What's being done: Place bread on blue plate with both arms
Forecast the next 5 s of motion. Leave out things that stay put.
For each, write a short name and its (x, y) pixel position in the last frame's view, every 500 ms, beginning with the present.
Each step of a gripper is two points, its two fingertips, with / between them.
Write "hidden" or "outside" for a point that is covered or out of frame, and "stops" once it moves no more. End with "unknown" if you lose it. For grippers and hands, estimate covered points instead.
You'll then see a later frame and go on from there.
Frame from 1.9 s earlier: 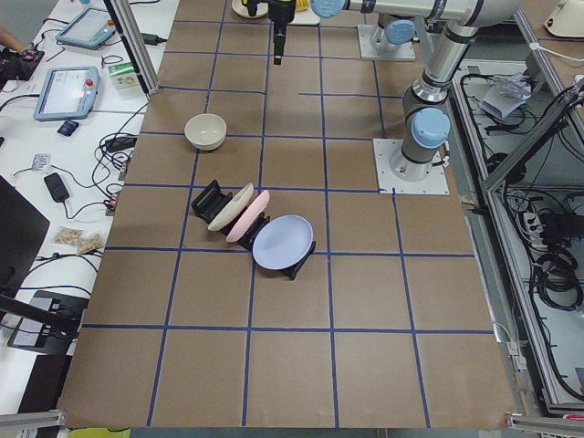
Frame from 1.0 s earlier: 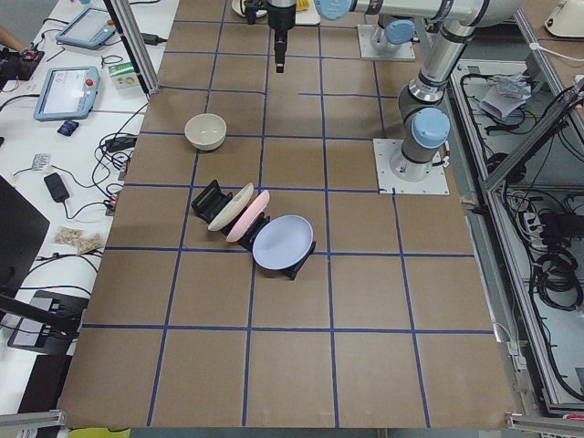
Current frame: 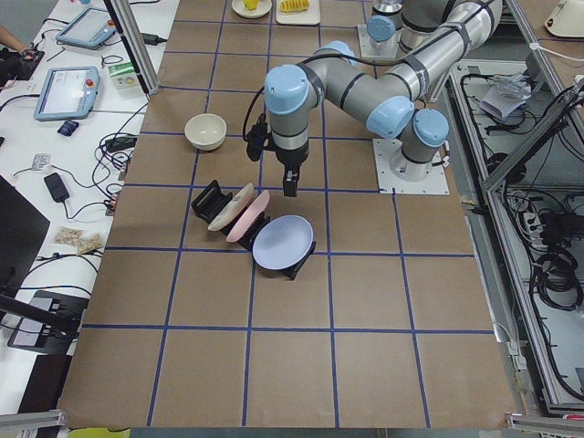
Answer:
blue plate: (283, 242) (283, 242) (283, 242) (283, 242) (283, 242) (284, 240) (284, 238) (297, 211) (315, 171) (287, 129) (264, 96)
robot's left gripper: (292, 210)/(297, 181) (288, 257)/(294, 228) (279, 275)/(285, 247) (273, 280)/(279, 254) (272, 272)/(273, 264) (273, 267)/(273, 267) (274, 265)/(274, 265) (285, 245)/(285, 245) (303, 199)/(303, 199) (280, 141)/(280, 141) (259, 116)/(259, 116)
robot's right gripper: outside outside outside (295, 4)/outside (297, 9)/(291, 1) (297, 11)/(292, 3) (296, 6)/(294, 3) outside outside outside outside

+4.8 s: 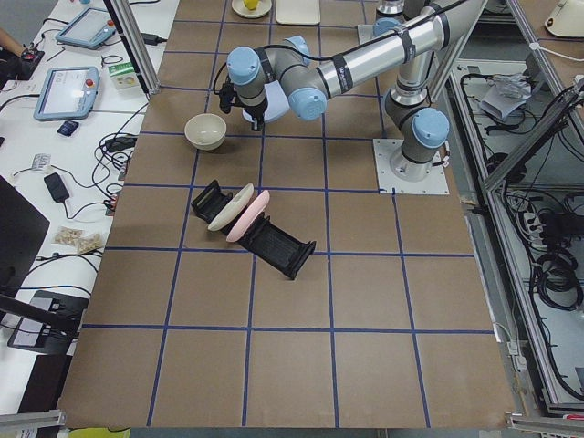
blue plate: (266, 101) (258, 84) (265, 82) (268, 85) stops
yellow ridged bread: hidden hidden hidden hidden (257, 31) (261, 53) (265, 72) (268, 82) (269, 87) stops
robot's left gripper: (263, 126)/(263, 126) (256, 101)/(256, 101) (263, 100)/(263, 100) (264, 102)/(264, 102) (255, 99)/(256, 84) (265, 79)/(268, 62) (274, 71)/(276, 53) (276, 68)/(278, 50) stops
robot's right gripper: outside outside outside (262, 6)/(262, 4) (260, 32)/(260, 31) (261, 62)/(261, 60) (266, 79)/(266, 78) (269, 88)/(269, 86) (269, 93)/(268, 83) (266, 81)/(265, 68) (259, 36)/(262, 24)

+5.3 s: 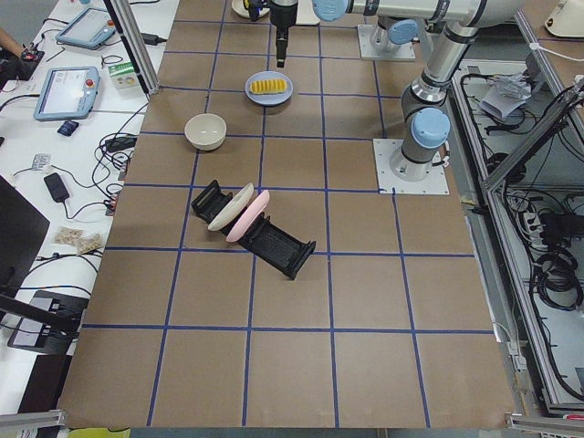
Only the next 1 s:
robot's right gripper: (260, 16)/(265, 4) outside outside

